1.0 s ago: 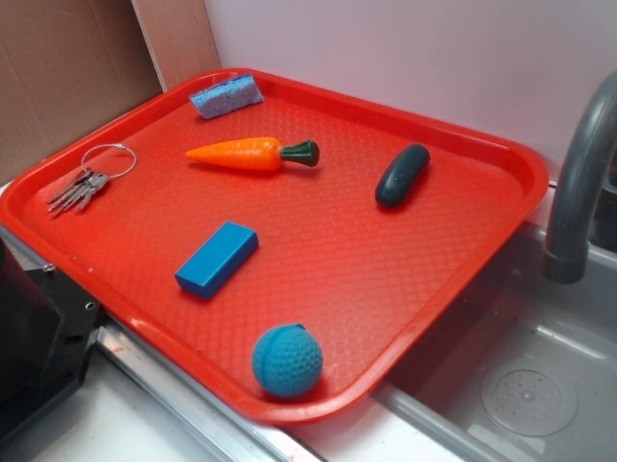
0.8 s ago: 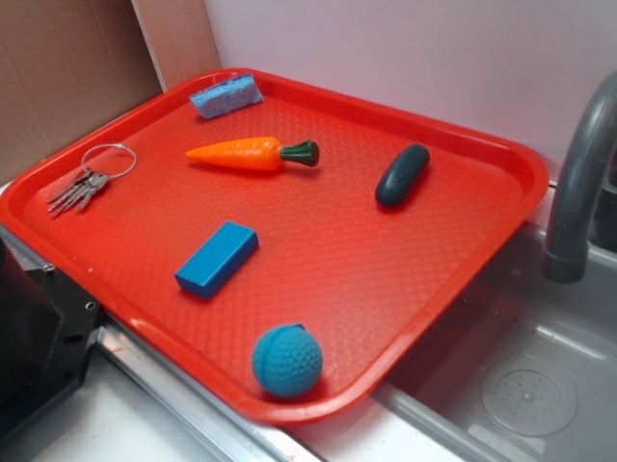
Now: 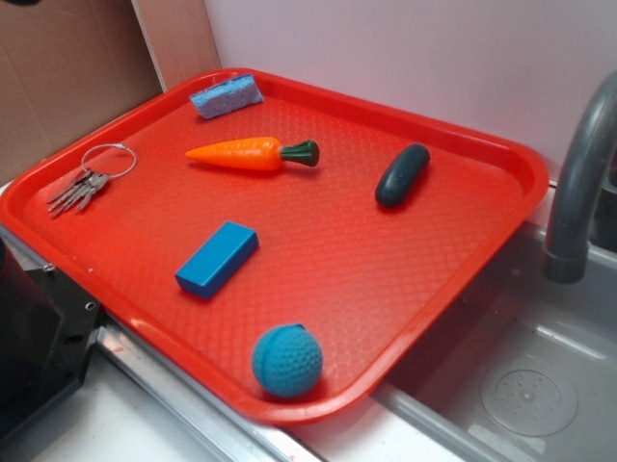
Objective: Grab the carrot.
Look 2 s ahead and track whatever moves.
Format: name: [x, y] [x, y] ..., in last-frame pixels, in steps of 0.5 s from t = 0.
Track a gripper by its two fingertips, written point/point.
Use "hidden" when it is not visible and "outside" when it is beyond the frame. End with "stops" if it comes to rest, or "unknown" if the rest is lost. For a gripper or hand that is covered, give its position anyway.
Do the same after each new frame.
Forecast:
robot's right gripper: outside outside [226, 24]/[237, 61] [231, 118]/[221, 158] [249, 147]/[245, 180]

